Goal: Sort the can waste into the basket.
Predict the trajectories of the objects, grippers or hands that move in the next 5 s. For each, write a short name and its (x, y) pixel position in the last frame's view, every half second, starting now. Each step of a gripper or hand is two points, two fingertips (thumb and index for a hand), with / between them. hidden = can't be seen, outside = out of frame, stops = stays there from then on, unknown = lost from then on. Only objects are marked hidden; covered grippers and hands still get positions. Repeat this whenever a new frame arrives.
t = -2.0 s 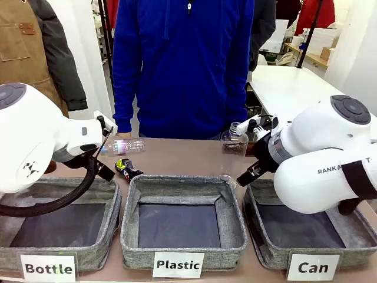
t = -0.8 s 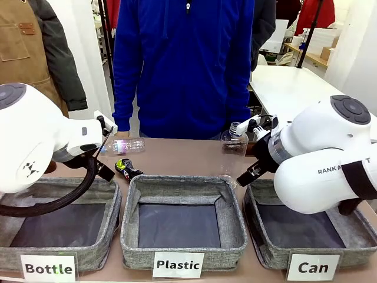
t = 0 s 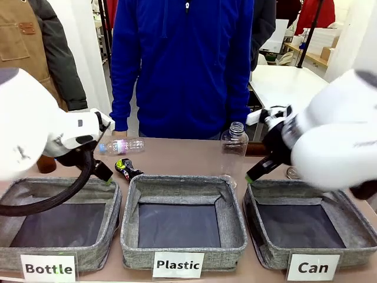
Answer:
brown glass bottle: (249, 149) (249, 149) (249, 149) (249, 149) (249, 148) (236, 140) (206, 121) (186, 108) (146, 137) (80, 189) (76, 207)
hand on the left: (126, 139)/(120, 146) (127, 139)/(122, 146) (129, 139)/(123, 146) (131, 139)/(125, 146) (130, 139)/(124, 146) (141, 130)/(136, 141) (170, 108)/(168, 130) (191, 98)/(190, 121) (158, 129)/(146, 146) (96, 176)/(67, 191) (93, 171)/(71, 183)
hand on the right: outside outside (224, 133)/(229, 140) (237, 127)/(244, 136) (241, 142)/(247, 156) (234, 137)/(235, 147) (210, 118)/(200, 125) (195, 107)/(180, 114) (204, 119)/(197, 127) (219, 140)/(223, 145) outside
robot's left gripper: (110, 182)/(88, 169) (49, 172)/(39, 173) outside outside outside outside (83, 112)/(68, 121) (90, 125)/(76, 132) outside outside outside
robot's right gripper: (267, 167)/(246, 179) (322, 150)/(307, 142) outside outside outside stops

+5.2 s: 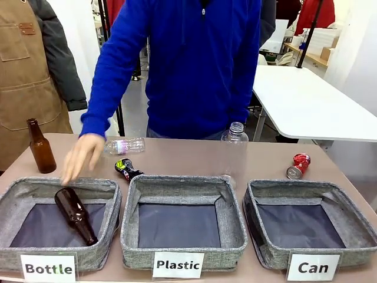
brown glass bottle: (75, 215) (65, 218) (42, 227) (34, 231) stops
brown glass bottle: (42, 149) (42, 149) (42, 149) (42, 149) (42, 149) (42, 149) (45, 146) (73, 133) (123, 116) (123, 130) (97, 181)
hand on the left: (91, 169)/(73, 180) (157, 123)/(149, 127) (145, 139)/(139, 146) outside outside (83, 133)/(62, 134) (52, 152)/(26, 146) (76, 137)/(60, 135) (124, 108)/(113, 123) (126, 117)/(113, 133) (109, 165)/(89, 182)
robot's left gripper: outside outside (75, 133)/(64, 134) (138, 158)/(123, 153) (140, 158)/(125, 153) (135, 155)/(132, 143) (41, 206)/(65, 184) outside outside outside outside

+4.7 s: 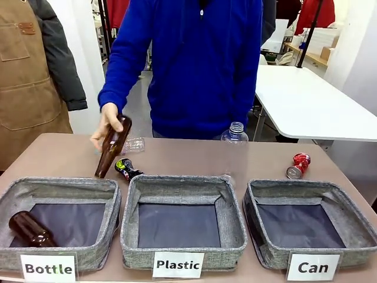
brown glass bottle: (114, 144) (86, 205) (78, 216) (67, 219) (61, 221) stops
hand on the left: (121, 130)/(99, 150) (100, 188)/(82, 203) (95, 182)/(90, 196) (131, 144)/(128, 152) (153, 121)/(151, 126) outside outside outside outside outside outside
hand on the right: outside outside outside outside outside (213, 141)/(217, 147) outside (218, 141)/(222, 147) (217, 142)/(221, 148) (214, 139)/(222, 144) (233, 130)/(245, 150)
robot's left gripper: outside outside outside outside (44, 138)/(56, 136) (120, 145)/(124, 136) (122, 149)/(129, 135) (123, 150)/(130, 136) (121, 170)/(137, 157) (117, 177)/(137, 165) (120, 181)/(135, 173)

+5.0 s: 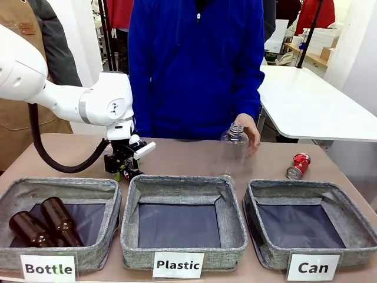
large clear plastic bottle: (232, 156) (231, 154) (221, 140) (208, 144) (196, 178) (184, 231) (186, 233) stops
crushed black and green can: (130, 172) (132, 172) (127, 163) (77, 155) (23, 152) (6, 147) (42, 142) (87, 141) (170, 151) (252, 161) (318, 171)
hand on the right: (233, 130)/(245, 150) (222, 136)/(242, 156) (219, 130)/(215, 148) (215, 133)/(188, 148) (209, 156)/(177, 165) (204, 195)/(174, 190) (210, 161)/(190, 154) (214, 134)/(202, 126) outside outside outside
robot's left gripper: (120, 181)/(135, 173) (125, 177)/(133, 172) (123, 174)/(130, 170) (91, 162)/(97, 158) outside/(9, 168) outside/(6, 169) (68, 169)/(77, 164) (69, 161)/(77, 157) (174, 158)/(177, 155) (285, 166)/(281, 161) (310, 195)/(304, 189)

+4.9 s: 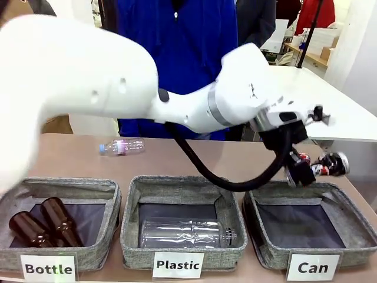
small plastic bottle with blue cap: (123, 146) (123, 146) (123, 146) (123, 146) (123, 147) (130, 146) (149, 145) (168, 144) (183, 164) (186, 197) (168, 215)
crushed black and green can: (318, 169) (316, 181) (313, 193) (310, 211) (305, 232) (303, 245) stops
hand on the left: outside outside outside outside outside (139, 146)/(135, 157) (150, 144)/(151, 158) (162, 141)/(168, 158) (170, 148)/(171, 168) (176, 158)/(167, 179) (175, 149)/(169, 166)
robot's left gripper: (310, 186)/(305, 181) (305, 212)/(300, 206) (307, 215)/(295, 199) (309, 214)/(297, 199) (310, 200)/(296, 184) (275, 150)/(258, 147) (162, 100)/(152, 120) (9, 99)/(26, 131) outside/(9, 158) outside/(4, 155) outside/(4, 156)
robot's right gripper: outside outside outside outside outside outside (323, 171)/(327, 144) (289, 158)/(291, 127) (292, 150)/(295, 117) stops

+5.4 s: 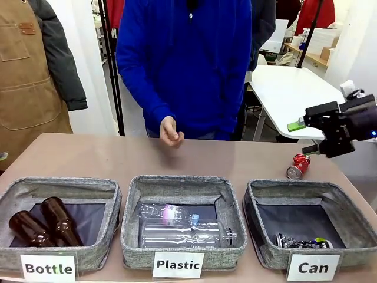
crushed red can: (299, 166) (299, 166) (299, 166) (299, 166) (299, 166) (299, 166) (299, 166) (298, 166) (298, 165) (301, 162) (308, 153)
hand on the left: (177, 138)/(174, 146) (178, 125)/(174, 129) outside outside outside outside outside (174, 141)/(169, 147) outside outside outside
robot's right gripper: (299, 153)/(288, 128) (326, 144)/(297, 134) (341, 148)/(309, 140) (341, 157)/(308, 149) (330, 154)/(302, 145) (316, 164)/(292, 153) (310, 172)/(286, 161) (296, 170)/(294, 169) (301, 171)/(292, 167) (300, 170)/(293, 168) (307, 161)/(299, 158)

